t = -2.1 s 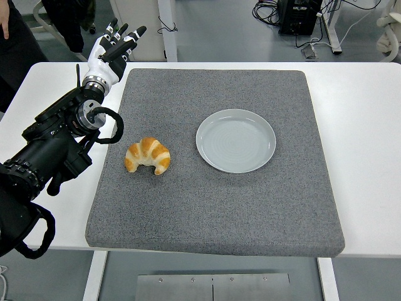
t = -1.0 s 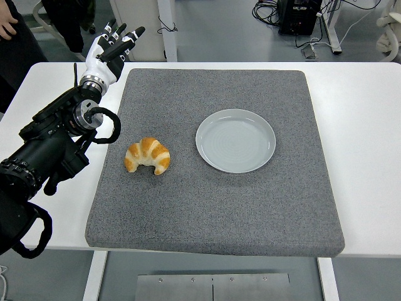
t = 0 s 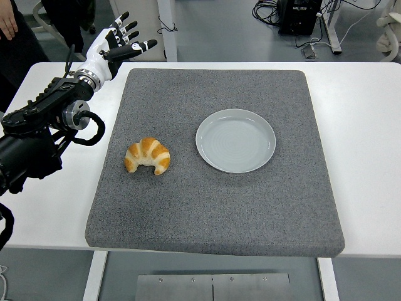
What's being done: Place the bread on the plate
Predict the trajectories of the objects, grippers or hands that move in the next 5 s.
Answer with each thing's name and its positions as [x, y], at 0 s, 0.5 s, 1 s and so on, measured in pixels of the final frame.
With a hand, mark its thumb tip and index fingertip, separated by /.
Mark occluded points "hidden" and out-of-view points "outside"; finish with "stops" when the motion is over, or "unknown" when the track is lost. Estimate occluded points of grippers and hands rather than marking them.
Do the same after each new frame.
croissant: [147, 155] [147, 155] [147, 155] [147, 155] [147, 155] [147, 155] [147, 155] [147, 155] [149, 154] [152, 142] [149, 112]
black and white robot hand: [157, 42]/[128, 13] [159, 73]/[141, 28] [162, 100]/[157, 43] [150, 134]/[156, 77] [144, 150]/[159, 95] [142, 165]/[163, 112] [147, 172]/[168, 121] [149, 172]/[170, 124] [156, 167]/[175, 134] [159, 154]/[177, 129] [157, 124]/[174, 100]

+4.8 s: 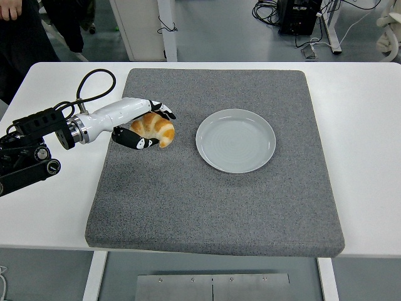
croissant: [152, 129] [146, 85] [173, 66] [225, 78] [239, 94] [232, 114] [225, 130] [226, 140] [225, 144] stops
black and white robot hand: [159, 141]/[175, 118] [154, 98]/[171, 73] [181, 80]/[200, 53] [231, 91]/[253, 66] [244, 107]/[267, 85] [237, 126]/[259, 106] [231, 140]/[252, 120] [231, 150]/[252, 130] [231, 155]/[253, 132] [228, 154]/[252, 114] [230, 129]/[248, 72]

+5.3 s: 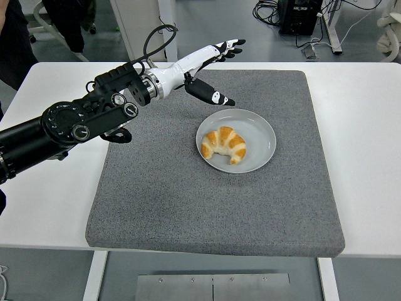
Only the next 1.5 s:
black and white robot hand: [235, 103]/[245, 41] [213, 69]/[203, 11] [184, 59]/[163, 14] [170, 58]/[145, 23]

